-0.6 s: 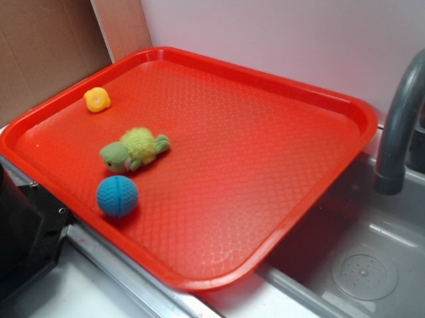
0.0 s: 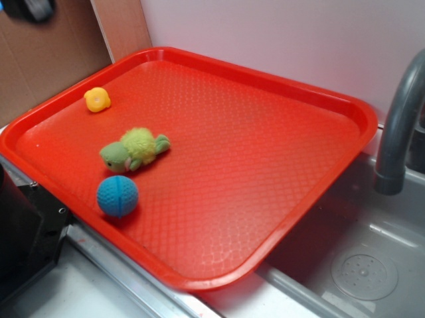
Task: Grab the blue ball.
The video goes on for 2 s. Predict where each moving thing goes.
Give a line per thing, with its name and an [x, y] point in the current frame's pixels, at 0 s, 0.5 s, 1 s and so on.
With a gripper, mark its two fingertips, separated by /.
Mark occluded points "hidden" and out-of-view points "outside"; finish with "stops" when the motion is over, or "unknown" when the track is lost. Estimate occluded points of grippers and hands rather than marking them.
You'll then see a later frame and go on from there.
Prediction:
blue ball: [118, 196] [123, 199] [128, 202] [98, 172] [50, 69]
green plush turtle: [133, 150] [139, 150] [145, 149] stops
robot's right gripper: [6, 15]/[47, 26] [79, 149]/[121, 169] [128, 200]/[160, 217] [118, 184]/[137, 198] [67, 70]/[84, 80]

